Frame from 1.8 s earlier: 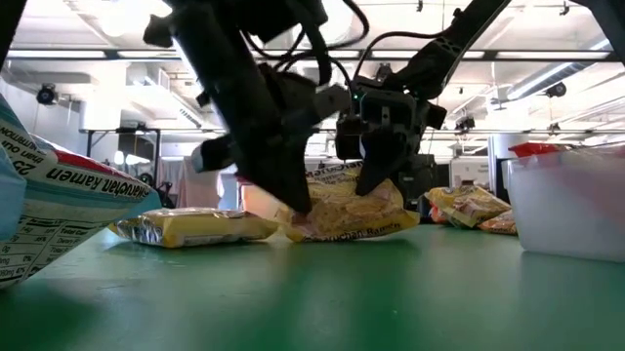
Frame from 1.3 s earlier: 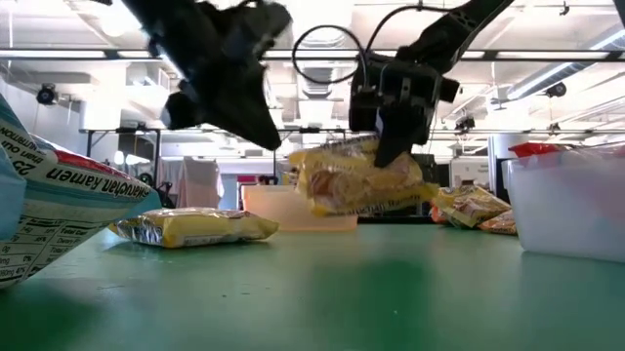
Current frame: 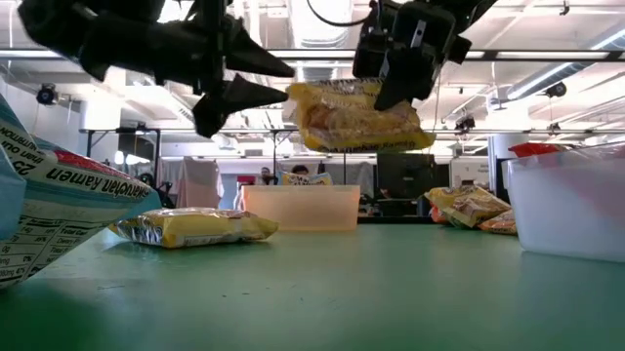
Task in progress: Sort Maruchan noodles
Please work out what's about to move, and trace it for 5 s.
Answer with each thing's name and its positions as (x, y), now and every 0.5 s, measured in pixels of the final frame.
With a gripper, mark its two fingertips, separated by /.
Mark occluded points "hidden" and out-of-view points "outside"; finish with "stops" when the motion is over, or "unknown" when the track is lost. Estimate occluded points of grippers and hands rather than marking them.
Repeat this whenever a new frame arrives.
yellow Maruchan ramen packet: (359, 117) (365, 108) (353, 94) (344, 80) (342, 83) (300, 101) (175, 76) (45, 40) (1, 53) (12, 137) hidden
robot's left gripper: (289, 94)/(294, 74) (296, 88)/(302, 66) (305, 78)/(310, 56) (319, 79)/(325, 58) (320, 75)/(322, 67) (301, 93)/(303, 87) (178, 71)/(177, 63) outside outside outside outside
robot's right gripper: (377, 110)/(374, 123) (386, 102)/(382, 116) (380, 93)/(375, 105) (363, 73)/(358, 84) (366, 75)/(360, 87) (410, 36)/(399, 59) (438, 19)/(428, 41) (442, 35)/(432, 56) (414, 32)/(408, 54) (405, 44)/(402, 63) (405, 45)/(402, 63)

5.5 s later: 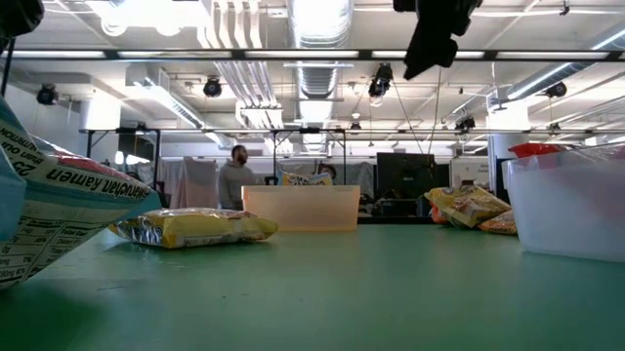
red-orange Maruchan ramen packet: (522, 220) (522, 220) (521, 220) (492, 218) (448, 214) (435, 212) (418, 208) (403, 215) (386, 216) (378, 217) (380, 217)
robot's left gripper: outside (47, 72)/(57, 54) (92, 42)/(100, 17) (114, 26)/outside (151, 33)/(164, 6) (172, 50)/(189, 22) (188, 59)/(206, 33) (195, 63)/(213, 38) (219, 61)/(237, 37) (256, 113)/(278, 87) (310, 160)/(334, 140)
robot's right gripper: (405, 65)/(406, 78) (487, 125)/(496, 130) (547, 182)/(557, 184) (514, 203)/(524, 209) (434, 165)/(442, 178) (469, 197)/(474, 202) (454, 219)/(456, 224) (431, 190)/(435, 195) (406, 204)/(411, 212) (387, 181)/(390, 192) (396, 175)/(398, 188)

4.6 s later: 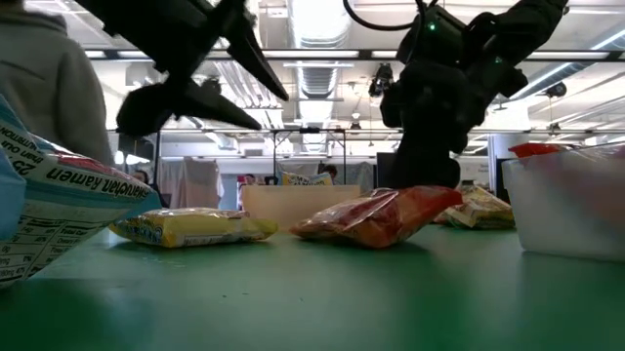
red-orange Maruchan ramen packet: (377, 217) (381, 216) (379, 215) (377, 214) (375, 214) (373, 214) (374, 215) (384, 209) (410, 157) (437, 60) hidden
robot's left gripper: (264, 126)/(287, 101) (319, 168)/(343, 150) (332, 210)/(347, 202) (321, 235)/(335, 230) (317, 241)/(331, 236) (310, 245)/(324, 241) (313, 241)/(327, 236) (329, 192)/(343, 185) (273, 185)/(288, 180) (274, 175)/(289, 168) (264, 148)/(281, 138)
robot's right gripper: (389, 182)/(392, 192) (396, 175)/(398, 188) (413, 166)/(414, 179) (421, 165)/(426, 187) (392, 177)/(404, 203) (363, 193)/(378, 222) (366, 190)/(375, 210) (380, 196)/(384, 208) (408, 138)/(407, 151) (452, 20)/(445, 41) outside

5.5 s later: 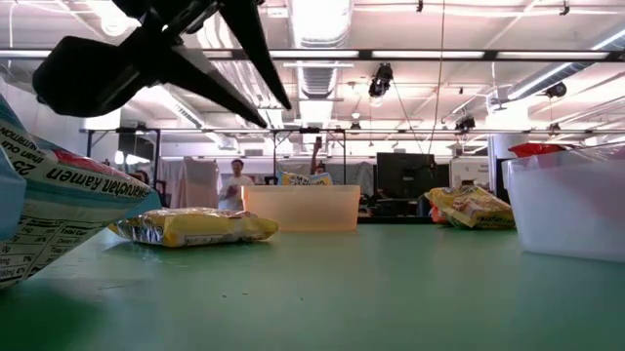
yellow Maruchan ramen packet: (193, 227) (193, 227) (193, 227) (193, 227) (193, 227) (193, 227) (193, 227) (193, 227) (204, 227) (277, 226) (331, 224)
robot's left gripper: (268, 123)/(285, 109) (281, 106)/(296, 92) (306, 63)/(319, 48) (307, 65)/(319, 51) (303, 74)/(315, 60) (306, 72)/(318, 58) (296, 86)/(308, 74) (218, 135)/(233, 133) (140, 211)/(151, 214) (234, 217)/(242, 219) (288, 191)/(295, 190)
robot's right gripper: outside outside outside outside outside outside (598, 25)/(533, 43) (477, 96)/(459, 104) (421, 124)/(417, 133) (377, 153)/(380, 165) (367, 163)/(373, 176)

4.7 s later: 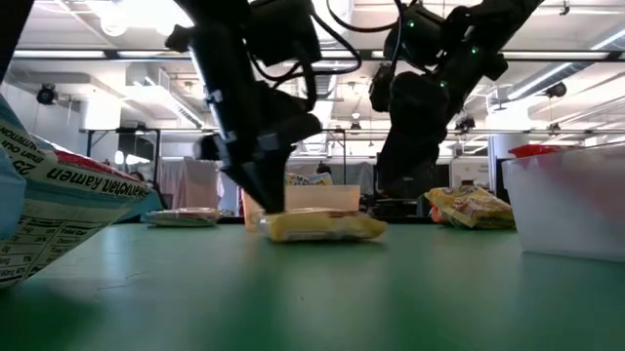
yellow Maruchan ramen packet: (320, 225) (338, 223) (338, 223) (342, 223) (347, 222) (349, 220) (351, 218) (354, 216) (358, 216) (363, 214) (369, 209)
robot's left gripper: (272, 212)/(279, 212) (285, 166)/(294, 162) (252, 199)/(265, 193) (271, 201)/(283, 194) (285, 204)/(307, 192) (287, 205)/(308, 194) (286, 209)/(307, 197) (293, 219)/(310, 203) (321, 225)/(338, 208) (328, 211)/(336, 203) (330, 194)/(335, 189)
robot's right gripper: (378, 171)/(382, 182) (334, 140)/(341, 160) (316, 174)/(323, 191) (358, 165)/(361, 177) (371, 205)/(374, 211) (375, 218)/(377, 224) (384, 226)/(386, 230) (392, 233)/(393, 237) (391, 234)/(392, 237) (394, 231)/(393, 235) (405, 176)/(403, 184)

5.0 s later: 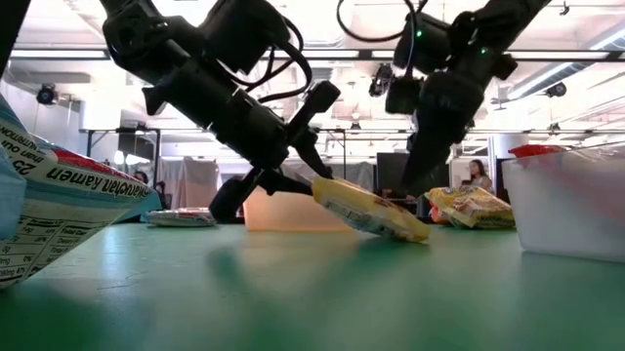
yellow Maruchan ramen packet: (369, 209) (348, 179) (241, 86) (5, 55) (8, 84) (11, 112) (15, 141) stops
yellow Maruchan ramen packet: (473, 207) (473, 207) (473, 207) (473, 207) (473, 207) (473, 207) (473, 207) (473, 207) (473, 207) (474, 211) (445, 214)
robot's left gripper: (330, 194)/(335, 189) (333, 156)/(337, 150) (238, 74)/(240, 67) outside outside outside (60, 101)/(63, 87) (152, 123)/(163, 117) (217, 143)/(228, 137) (257, 144)/(267, 136) (275, 122)/(286, 112)
robot's right gripper: (405, 176)/(403, 184) (426, 161)/(423, 171) (442, 175)/(437, 184) (441, 175)/(438, 184) (439, 174)/(437, 184) (438, 176)/(436, 185) (432, 178)/(433, 185) (438, 189)/(448, 192) (469, 184)/(477, 185) (483, 207)/(490, 206) (450, 200)/(455, 207)

